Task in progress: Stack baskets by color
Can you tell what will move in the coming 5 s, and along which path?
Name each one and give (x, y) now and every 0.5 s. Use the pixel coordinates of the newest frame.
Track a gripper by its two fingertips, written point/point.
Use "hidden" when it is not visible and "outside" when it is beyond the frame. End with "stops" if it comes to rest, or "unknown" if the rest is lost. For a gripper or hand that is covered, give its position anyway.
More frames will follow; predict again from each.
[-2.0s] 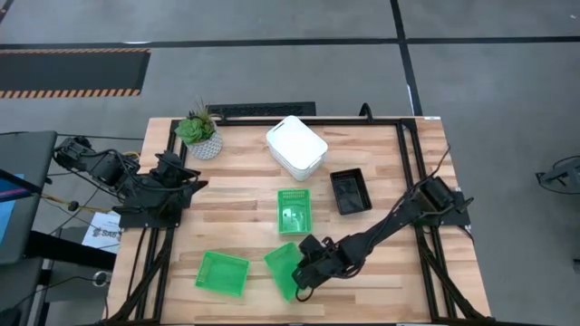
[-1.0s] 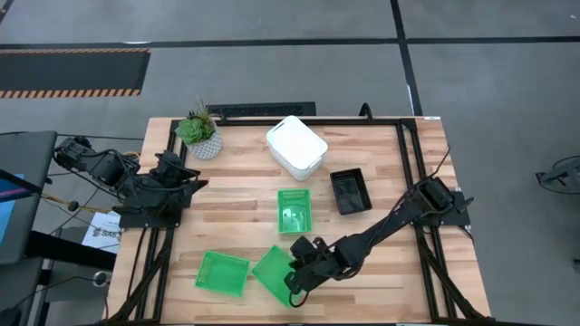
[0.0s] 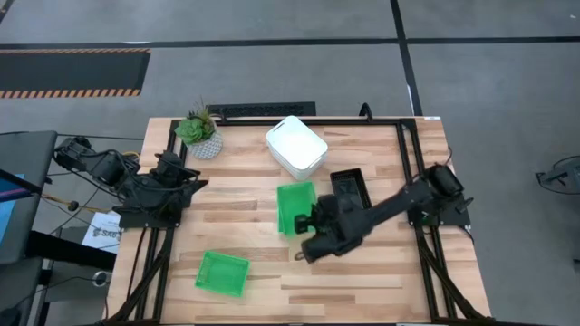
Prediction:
robot's left gripper: (200, 174)/(206, 182) (200, 174)/(207, 182) (200, 174)/(207, 182) (200, 174)/(207, 182) (200, 177)/(206, 186) (200, 185)/(205, 194) stops
robot's right gripper: (312, 205)/(312, 205) (309, 199)/(310, 199) (307, 204)/(309, 204) (305, 205)/(310, 203) (301, 203)/(314, 198) (254, 244)/(262, 233) (227, 263)/(232, 249) (224, 260)/(229, 247) (229, 260)/(234, 247) stops

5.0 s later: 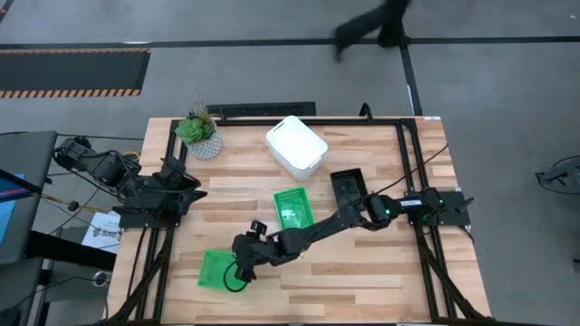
green plastic basket: (224, 271) (225, 270) (230, 255) (232, 237) (289, 204) (298, 203) (294, 206) stops
robot's left gripper: (200, 185)/(205, 193) (200, 184)/(206, 193) (200, 184)/(206, 193) (200, 183)/(206, 192) (200, 181)/(206, 189) (200, 181)/(206, 189) (200, 181)/(206, 189) (200, 181)/(206, 189) (200, 181)/(206, 189) (200, 181)/(206, 189) (208, 174)/(213, 183)
robot's right gripper: (232, 257)/(237, 244) (234, 256)/(238, 243) (241, 249)/(241, 248) (244, 230)/(244, 230) (308, 194)/(308, 194) (316, 201)/(316, 201) (309, 201)/(310, 201) (304, 206)/(306, 206) (301, 207)/(309, 204) (300, 204)/(310, 199) (301, 188)/(310, 178)

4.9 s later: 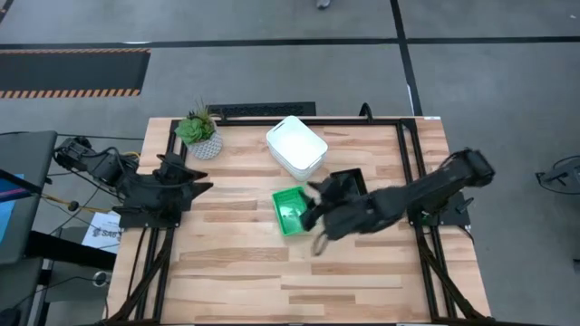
robot's left gripper: (205, 177)/(210, 186) (210, 174)/(214, 185) (209, 175)/(209, 188) (205, 182)/(203, 194) (212, 191)/(210, 203) (219, 197)/(218, 209) (219, 196)/(219, 208) (219, 197)/(219, 209) (210, 205)/(204, 218) (210, 210)/(203, 224) (215, 215)/(207, 229)
robot's right gripper: (296, 194)/(306, 186) (331, 196)/(333, 181) (354, 200)/(352, 188) (366, 204)/(362, 193) (365, 212)/(360, 199) (359, 223)/(354, 210) (355, 226)/(351, 213) (354, 226)/(350, 213) (354, 206)/(351, 194) (381, 169)/(376, 159) (376, 176)/(372, 167)

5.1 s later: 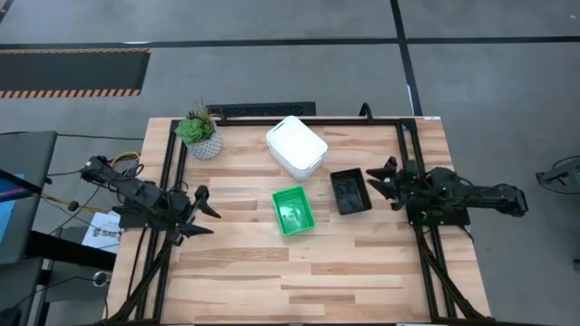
robot's left gripper: (218, 218)/(211, 231) (221, 213)/(215, 226) (223, 207)/(218, 221) stops
robot's right gripper: (370, 179)/(368, 169) (362, 190)/(362, 179) stops

